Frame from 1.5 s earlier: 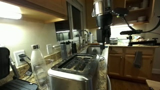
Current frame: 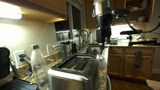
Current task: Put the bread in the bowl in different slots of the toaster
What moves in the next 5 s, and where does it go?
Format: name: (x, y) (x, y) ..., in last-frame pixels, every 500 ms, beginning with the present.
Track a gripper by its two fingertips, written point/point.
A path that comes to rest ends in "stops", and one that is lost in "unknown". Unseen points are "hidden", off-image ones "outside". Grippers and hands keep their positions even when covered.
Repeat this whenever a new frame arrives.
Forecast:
gripper: (108, 44)/(102, 49) (110, 43)/(101, 48) (109, 42)/(99, 46) (108, 47)/(96, 49) (107, 51)/(96, 53) (106, 54)/(96, 56) (105, 56)/(95, 57) (104, 56)/(95, 57) (104, 56)/(95, 57) (103, 58)/(94, 58) (100, 59)/(96, 59)

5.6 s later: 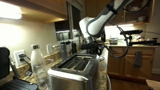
slice of bread: hidden hidden hidden hidden hidden hidden hidden hidden (98, 45) (94, 38) (88, 36)
gripper: (99, 59)/(97, 59) (98, 58)/(96, 58) (95, 54)/(94, 54) (95, 54)/(94, 54) (97, 55)/(96, 55) (98, 55)/(97, 55) (98, 52)/(97, 52) (99, 45)/(97, 46) (99, 39)/(97, 40) (96, 31)/(94, 32) (91, 30)/(89, 31)

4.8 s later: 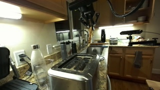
slice of bread: (90, 36) (85, 37) (83, 39) (81, 42) (80, 44) (80, 48) (80, 51) (78, 53) (76, 54) (78, 56) (78, 55)
gripper: (93, 30)/(91, 30) (88, 31)/(86, 31) (86, 34)/(84, 34) (85, 35)/(83, 35) (83, 37)/(81, 37) (83, 41)/(81, 41) (83, 45)/(81, 46) (82, 46)/(79, 46) (80, 46)/(77, 46) (83, 47)/(80, 48) (82, 47)/(80, 48)

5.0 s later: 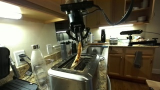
slice of bread: (78, 55) (76, 54) (73, 53) (70, 52) (69, 52) (71, 50) (72, 50) (73, 51) (74, 53) (75, 57) (75, 61)
gripper: (82, 47)/(80, 48) (77, 47)/(75, 47) (74, 46)/(72, 47) (71, 45)/(68, 45) (71, 45)/(68, 46) (72, 43)/(70, 43) (74, 42)/(72, 42) (74, 43)/(72, 43) (77, 46)/(74, 47) (79, 46)/(73, 48) (83, 42)/(70, 46)

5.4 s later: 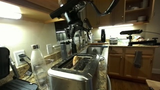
gripper: (89, 40)/(76, 45) (93, 39)/(80, 43) (93, 39)/(80, 44) (92, 40)/(80, 44) (88, 45)/(77, 47) (90, 43)/(81, 45) (92, 44)/(84, 45) (93, 47)/(85, 48) (94, 50)/(87, 51) (96, 50)/(90, 50) (98, 48)/(91, 49)

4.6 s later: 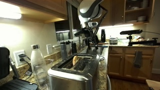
gripper: (97, 50)/(90, 50) (98, 48)/(91, 49) (96, 51)/(89, 51) (94, 53)/(88, 53) (95, 53)/(89, 53) (94, 54)/(89, 54) (95, 57)/(89, 57) (95, 58)/(90, 58) (95, 59)/(90, 59) (94, 60)/(89, 59) (94, 60)/(89, 60)

